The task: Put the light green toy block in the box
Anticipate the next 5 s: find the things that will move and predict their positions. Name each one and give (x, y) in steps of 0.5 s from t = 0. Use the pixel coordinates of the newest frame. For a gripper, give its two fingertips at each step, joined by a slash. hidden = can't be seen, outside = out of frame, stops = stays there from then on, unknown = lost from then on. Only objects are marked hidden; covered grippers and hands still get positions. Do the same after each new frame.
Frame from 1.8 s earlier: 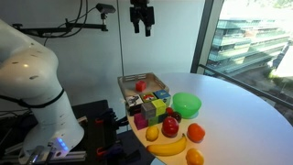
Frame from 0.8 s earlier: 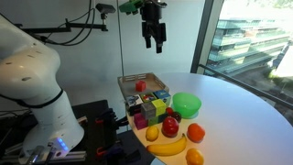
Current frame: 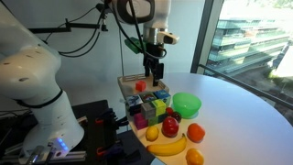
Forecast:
light green toy block: (158, 107) (158, 107) (158, 107) (158, 107) (158, 107) (159, 107) (160, 107) (164, 97) (161, 85) (154, 82) (153, 89)
gripper: (154, 86)/(147, 77) (156, 98)/(149, 88) (161, 104)/(153, 94) (163, 107)/(155, 97) (163, 108)/(155, 99) (162, 110)/(155, 101) (162, 110)/(157, 105) (167, 99)/(162, 95) (164, 85)/(160, 81) (154, 79)/(150, 75) (154, 78)/(146, 72)

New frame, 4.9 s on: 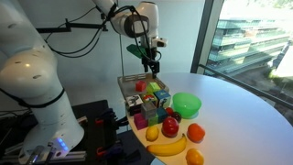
gripper: (153, 79)/(147, 73) (156, 76)/(148, 70) (158, 77)/(150, 71) (161, 83)/(153, 78) (163, 88)/(155, 82) (163, 93)/(155, 88) (163, 97)/(155, 91) (162, 96)/(154, 91) (162, 96)/(154, 91) (161, 94)/(153, 89) (159, 92)/(151, 88)

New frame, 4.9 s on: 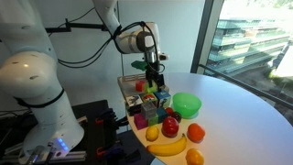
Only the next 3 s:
gripper: (159, 92)/(151, 88) (157, 90)/(149, 86) (155, 88)/(148, 83) (155, 84)/(147, 80) (151, 82)/(144, 78) (147, 76)/(139, 71) (150, 67)/(140, 61)

